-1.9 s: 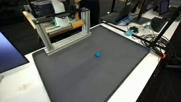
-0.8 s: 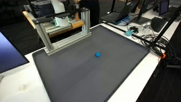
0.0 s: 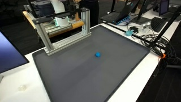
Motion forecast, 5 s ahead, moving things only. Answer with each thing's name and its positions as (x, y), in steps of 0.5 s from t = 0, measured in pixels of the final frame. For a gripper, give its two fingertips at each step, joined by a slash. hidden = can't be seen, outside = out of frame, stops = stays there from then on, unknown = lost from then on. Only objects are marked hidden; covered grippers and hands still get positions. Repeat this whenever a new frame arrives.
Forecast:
wooden dough roller: (77, 22) (77, 22) (77, 22) (77, 22) (77, 22) (77, 22) (78, 22) (80, 22) (84, 23) (89, 23) (90, 23)
gripper: (72, 2)/(82, 0) (70, 4)/(80, 2) (71, 5)/(81, 3) (71, 7)/(81, 5) (71, 9)/(80, 7) (72, 10)/(79, 8) (74, 10)/(78, 9) (75, 10)/(80, 9) (81, 7)/(86, 6) (86, 9)/(91, 8) (86, 9)/(91, 8)

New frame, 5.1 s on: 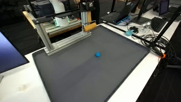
wooden dough roller: (90, 23) (91, 27) (95, 35) (98, 43) (98, 47) (98, 49) (98, 49) stops
gripper: (86, 9)/(91, 8) (88, 14)/(93, 12) (94, 21)/(98, 19) (96, 31)/(100, 28) (96, 37)/(100, 34) (97, 39)/(100, 37) (97, 40)/(100, 37) (97, 40)/(100, 37) stops

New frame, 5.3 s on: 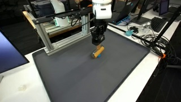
wooden dough roller: (98, 50) (99, 51) (100, 51) (99, 51) (98, 50) (99, 50) (99, 51) (98, 49) (95, 47) (91, 39) (92, 29)
gripper: (97, 42)/(101, 39) (98, 42)/(101, 39) (99, 43)/(102, 39) (98, 42)/(102, 39) (97, 42)/(101, 39) (99, 43)/(103, 39) (98, 42)/(102, 39) (97, 41)/(101, 38) (95, 40)/(99, 37) (91, 30)/(94, 27) (97, 15)/(98, 13)

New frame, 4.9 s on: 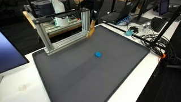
wooden dough roller: (91, 29) (93, 29) (95, 34) (97, 43) (97, 48) (97, 51) stops
gripper: (94, 17)/(96, 15) (97, 15)/(98, 13) (97, 19)/(95, 16) (99, 31)/(97, 27) (99, 38)/(97, 34) (100, 42)/(98, 38) (100, 43)/(98, 39) (101, 43)/(99, 39) stops

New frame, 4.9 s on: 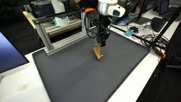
wooden dough roller: (98, 51) (99, 51) (99, 51) (100, 51) (101, 51) (103, 50) (102, 51) (102, 51) (101, 51) (101, 51) (100, 52)
gripper: (102, 43)/(99, 39) (102, 42)/(100, 39) (103, 42)/(100, 39) (104, 42)/(101, 39) (105, 42)/(102, 39) (107, 42)/(103, 39) (106, 42)/(103, 39) (105, 43)/(102, 39) (104, 43)/(102, 39) (103, 43)/(101, 40) (102, 43)/(100, 40)

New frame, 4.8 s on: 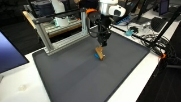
gripper: (103, 43)/(100, 40) (101, 44)/(99, 40) (100, 44)/(98, 41) (102, 45)/(99, 41) (104, 45)/(99, 41) (104, 44)/(100, 41) (105, 44)/(101, 41) (105, 43)/(101, 40) stops

